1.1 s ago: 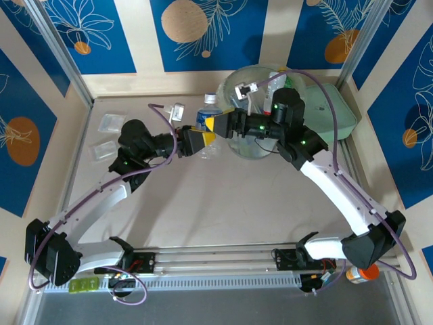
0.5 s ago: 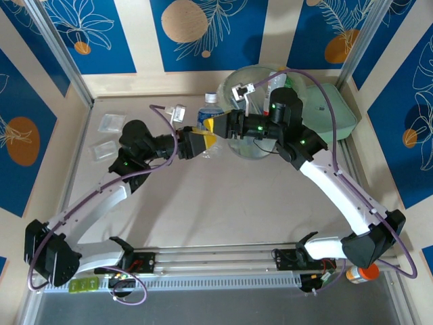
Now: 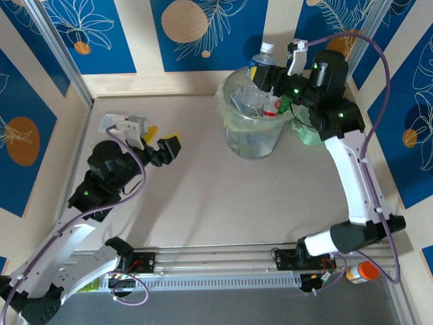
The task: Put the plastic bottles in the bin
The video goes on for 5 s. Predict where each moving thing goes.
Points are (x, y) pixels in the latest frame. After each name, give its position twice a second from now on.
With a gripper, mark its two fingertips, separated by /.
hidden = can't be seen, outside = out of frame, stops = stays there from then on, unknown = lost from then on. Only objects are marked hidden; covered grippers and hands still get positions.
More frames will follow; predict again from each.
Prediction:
clear plastic bottle with blue label: (258, 80) (254, 87) (250, 95) stops
robot's left gripper: (159, 128)/(179, 134) (162, 135)/(183, 141) (160, 136)/(181, 141) (160, 136)/(181, 141) (159, 135)/(180, 140) (158, 135)/(179, 140) (157, 134)/(178, 139) (160, 136)/(184, 144) (145, 141)/(172, 149) (121, 151)/(145, 151) (128, 150)/(151, 151)
robot's right gripper: (253, 71)/(264, 71) (254, 79)/(267, 79) (242, 95)/(254, 92) (241, 95)/(259, 89) (248, 89)/(258, 87) (250, 89)/(259, 87) (260, 95)/(276, 95) (256, 127)/(283, 119) (260, 168)/(284, 159) (282, 154)/(304, 155) (274, 150)/(295, 150)

